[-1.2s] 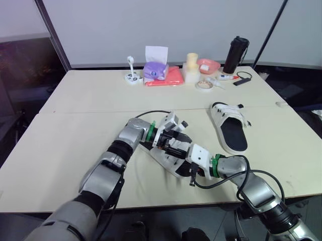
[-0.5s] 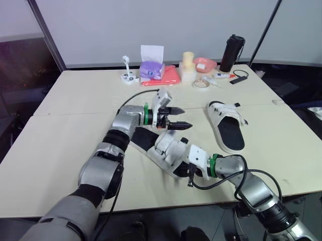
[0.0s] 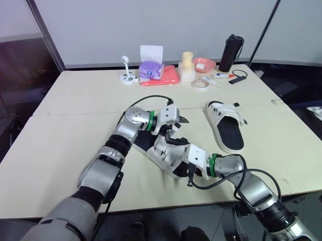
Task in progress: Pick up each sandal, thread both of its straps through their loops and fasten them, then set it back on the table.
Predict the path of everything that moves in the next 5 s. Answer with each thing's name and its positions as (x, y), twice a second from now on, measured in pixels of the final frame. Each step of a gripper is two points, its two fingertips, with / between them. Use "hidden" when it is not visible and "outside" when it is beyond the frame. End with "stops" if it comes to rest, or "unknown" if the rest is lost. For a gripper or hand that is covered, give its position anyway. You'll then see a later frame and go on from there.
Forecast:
white sandal with black insole: (161, 152) (160, 152) (162, 152) (161, 151) (164, 151) (164, 151) (165, 138) (156, 118) (145, 122) (142, 123) (138, 124)
left gripper: (189, 122)/(190, 143) (185, 122)/(189, 139) (160, 109)/(167, 122) (159, 135)/(164, 140) (164, 144)/(169, 147) (175, 153)/(181, 154) (175, 134)/(179, 133) (167, 104)/(168, 101) (154, 99)/(156, 96) (152, 105)/(155, 103) (150, 132)/(155, 131)
right gripper: (174, 164)/(175, 168) (173, 164)/(174, 169) (176, 165)/(176, 170) (192, 171)/(193, 173) (199, 169)/(200, 171) (202, 171)/(202, 173) (199, 170)/(200, 172) (194, 169)/(194, 171) (191, 169)/(191, 171) stops

